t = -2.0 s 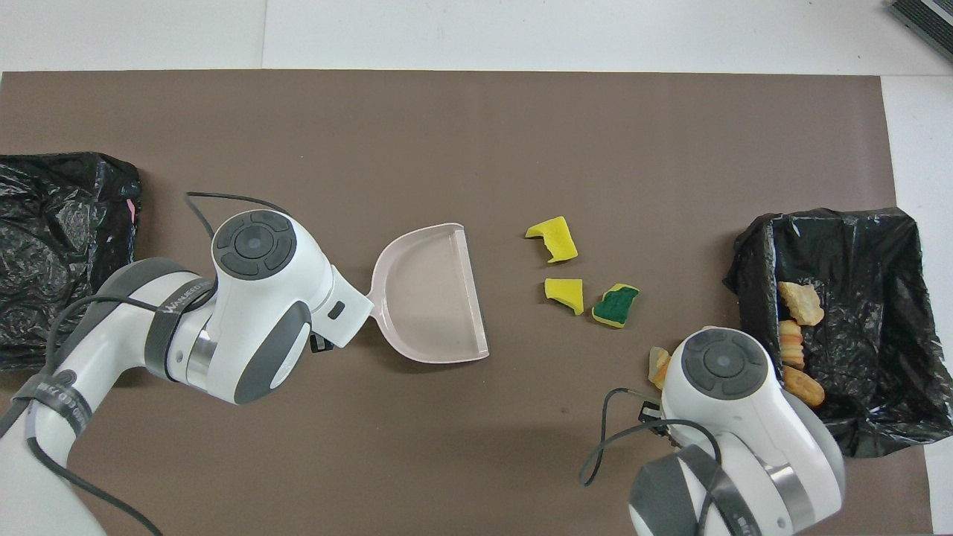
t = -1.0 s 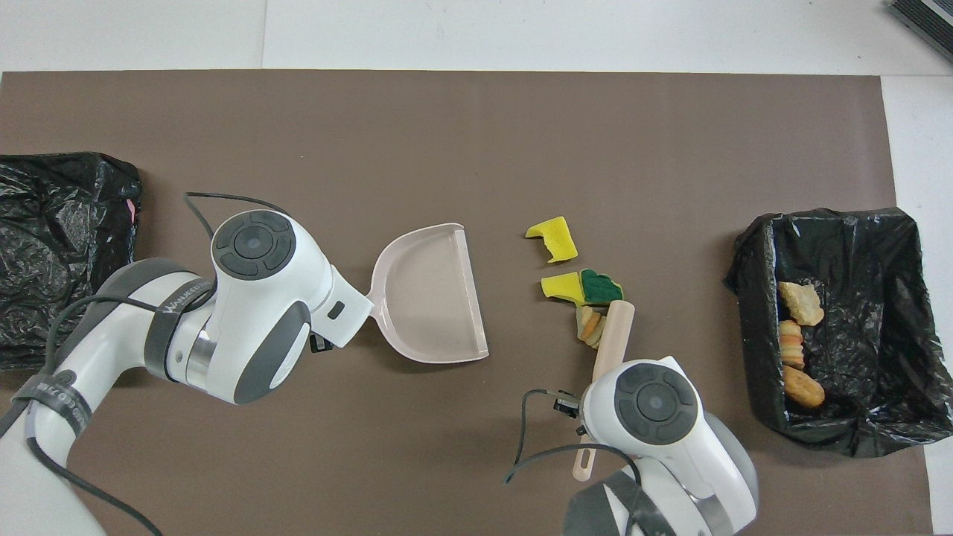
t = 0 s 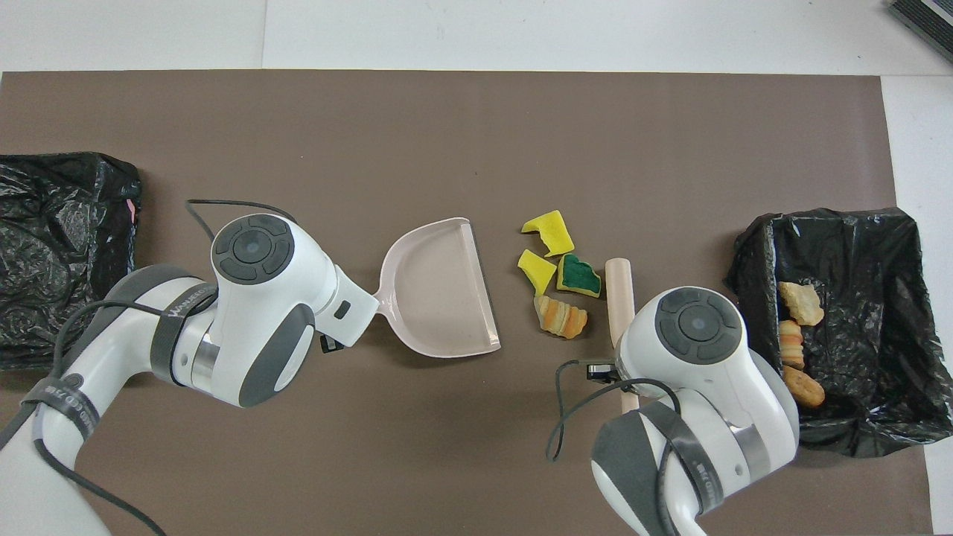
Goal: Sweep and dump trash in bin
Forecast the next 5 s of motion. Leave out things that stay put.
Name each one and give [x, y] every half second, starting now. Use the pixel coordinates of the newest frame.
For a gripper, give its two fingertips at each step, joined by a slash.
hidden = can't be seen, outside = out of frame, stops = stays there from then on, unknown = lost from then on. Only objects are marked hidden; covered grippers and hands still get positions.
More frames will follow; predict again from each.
beige dustpan: [427, 290] [427, 290] [427, 290] [427, 288] [429, 273] [430, 272] [435, 274] [432, 262] [387, 233] [285, 210] [134, 220]
beige hand brush: [625, 342] [558, 346] [514, 352] [559, 312] [587, 274] [517, 304] [505, 319] [541, 323] [491, 385] [424, 438] [417, 441]
large yellow sponge piece: [549, 231] [544, 229] [543, 229] [543, 229] [543, 229] [467, 249] [446, 266] [467, 254] [424, 227] [327, 204] [181, 211]
small yellow sponge piece: [536, 270] [495, 270] [445, 264] [421, 258] [411, 246] [410, 246] [400, 265] [403, 261] [353, 235] [245, 215] [95, 228]
green and yellow sponge piece: [579, 275] [524, 275] [475, 277] [463, 276] [457, 254] [443, 252] [424, 263] [435, 254] [390, 226] [290, 203] [139, 213]
piece of bread: [560, 316] [519, 313] [455, 311] [427, 305] [429, 289] [429, 289] [426, 300] [429, 292] [382, 267] [283, 249] [135, 262]
robot's left gripper: [341, 321]/[338, 303] [342, 321]/[338, 302] [341, 321]/[338, 302] [343, 320]/[339, 301] [352, 322]/[343, 306] [357, 325]/[348, 309] [359, 321]/[351, 304] [356, 309]/[348, 292] [304, 286]/[296, 269] [190, 274]/[180, 256] [29, 298]/[20, 279]
robot's right gripper: [635, 378]/[619, 378] [578, 380]/[563, 381] [494, 403]/[478, 404] [572, 359]/[556, 360] [610, 305]/[595, 309] [536, 334]/[523, 340] [524, 356]/[510, 363] [562, 365]/[545, 367] [507, 437]/[490, 436] [434, 484]/[418, 485] [429, 481]/[406, 482]

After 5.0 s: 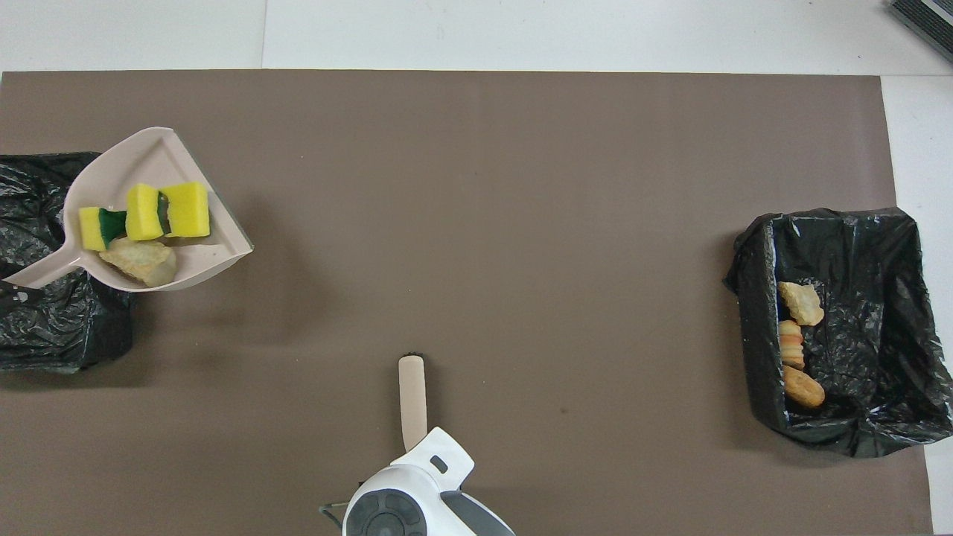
beige dustpan: [138, 219] [31, 247] [3, 308] [2, 356] hidden hidden hidden [9, 204] [44, 172] [153, 179] [307, 188]
large yellow sponge piece: [186, 210] [58, 238] hidden hidden [40, 296] [46, 291] [40, 289] [40, 289] [40, 289] [40, 289] hidden
small yellow sponge piece: [95, 228] hidden hidden hidden hidden [7, 301] [9, 308] [7, 296] [7, 296] [7, 296] hidden
green and yellow sponge piece: [144, 211] [13, 242] hidden hidden [9, 283] [16, 289] [5, 261] [8, 260] [9, 256] [9, 256] hidden
piece of bread: [140, 261] [19, 294] hidden hidden [16, 329] [35, 332] [38, 332] [34, 331] [34, 331] [34, 331] hidden
robot's left gripper: [36, 297]/[27, 278] outside outside outside outside outside outside outside outside [77, 270]/[56, 254] [281, 286]/[258, 278]
robot's right gripper: [428, 481]/[407, 482] [464, 447]/[402, 450] [565, 346]/[498, 359] [711, 271]/[645, 289] [848, 243]/[775, 251] [890, 240]/[813, 244] stops

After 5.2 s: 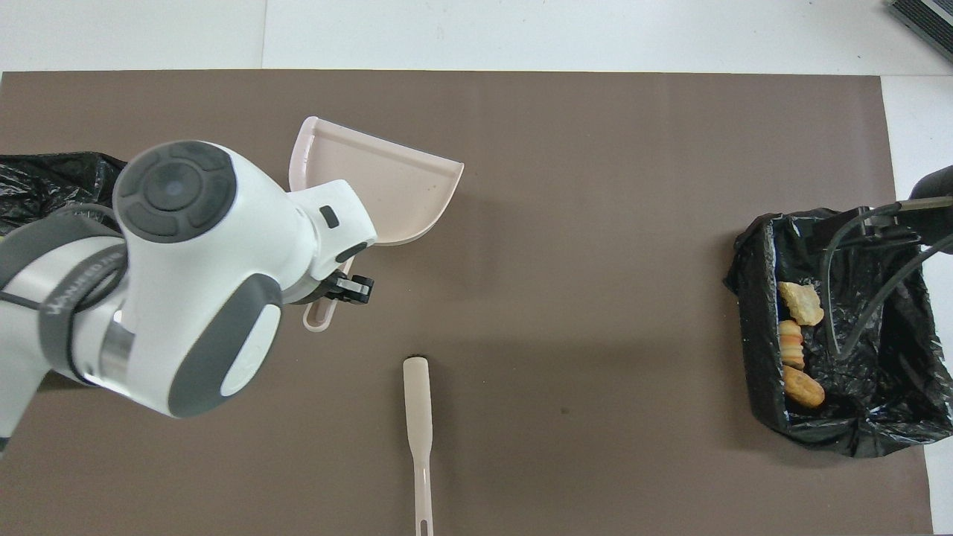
beige dustpan: [368, 192] [439, 217] [428, 228] [425, 238] stops
robot's left gripper: [343, 291]/[321, 285] [429, 300]/[410, 296] [423, 304]/[405, 302] [427, 309]/[409, 309] [432, 312]/[410, 312] [433, 299]/[377, 297] [326, 262]/[267, 269] [212, 263]/[150, 263] [135, 266]/[54, 263] [118, 285]/[34, 283] [111, 285]/[27, 285]

